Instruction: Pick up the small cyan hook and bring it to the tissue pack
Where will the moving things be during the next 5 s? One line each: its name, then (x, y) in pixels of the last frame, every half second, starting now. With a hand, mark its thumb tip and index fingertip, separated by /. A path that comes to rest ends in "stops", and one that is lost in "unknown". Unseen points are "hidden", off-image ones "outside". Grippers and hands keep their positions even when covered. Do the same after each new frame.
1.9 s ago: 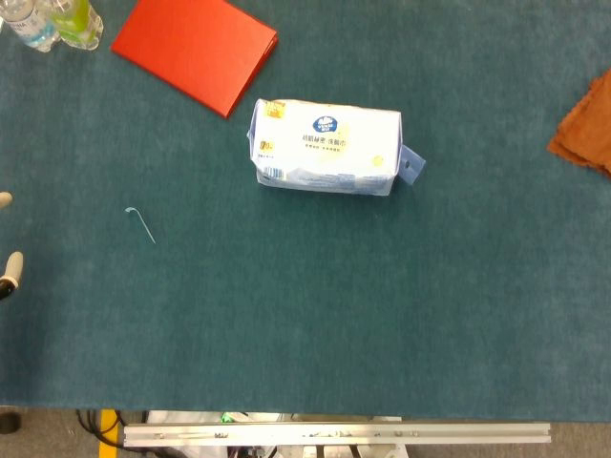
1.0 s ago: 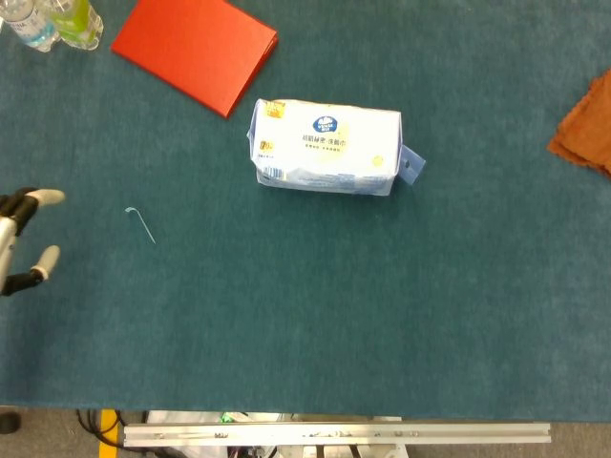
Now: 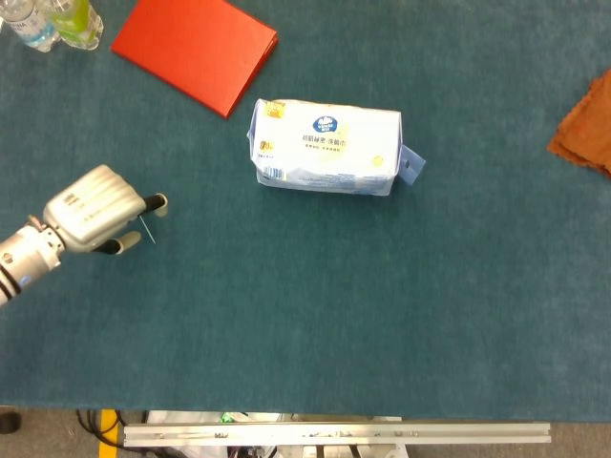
small cyan hook: (141, 223) (141, 223) (141, 223) (141, 223) (142, 224) (145, 225) (146, 223) (155, 214) (195, 199) (249, 181) (281, 166)
five-fingered robot hand: (138, 235)/(161, 214) (144, 232)/(160, 216) (142, 237)/(154, 223) (145, 237)/(152, 226) (147, 235)/(151, 227) (150, 232)/(151, 227) (152, 230)/(152, 225) (161, 220)/(161, 215) (201, 206)/(201, 200) (255, 188)/(255, 182) (285, 172)/(286, 166)

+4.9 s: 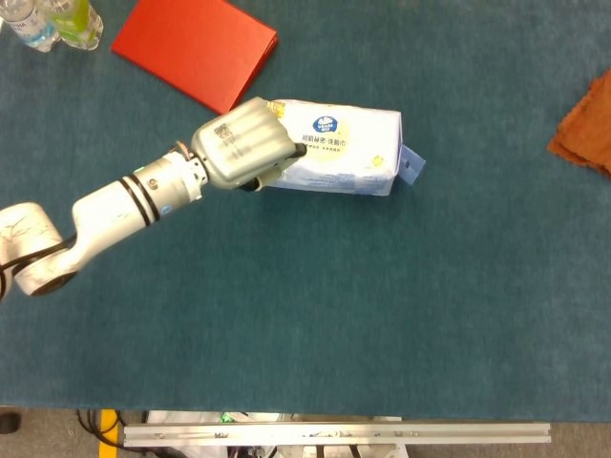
small cyan hook: (276, 166) (295, 164) (298, 159) (293, 155) (294, 150) (290, 155) (289, 156) (292, 156) (297, 158) (300, 157) (300, 152)
five-fingered robot hand: (280, 173)/(281, 167) (298, 171)/(301, 164) (301, 164)/(306, 157) (295, 155)/(312, 139) (297, 144)/(319, 126) (281, 154)/(307, 134) (281, 157)/(312, 128) (287, 151)/(320, 119) (297, 146)/(330, 113) (298, 139)/(330, 106) (293, 139)/(326, 106)

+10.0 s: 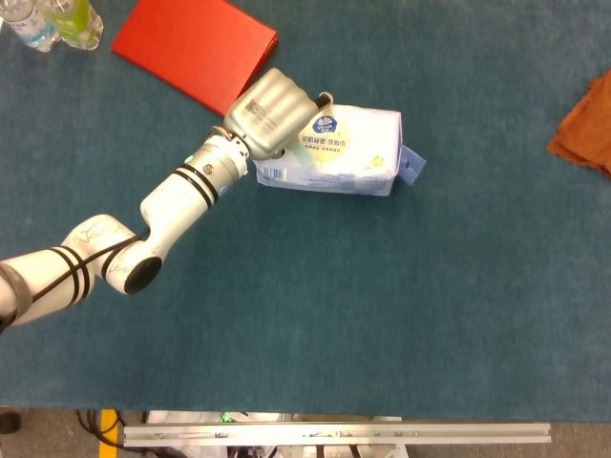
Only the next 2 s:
five-fingered robot hand: (295, 138)/(327, 106) (293, 136)/(326, 101) (255, 130)/(284, 83) (150, 142)/(165, 80) (74, 172)/(76, 108)

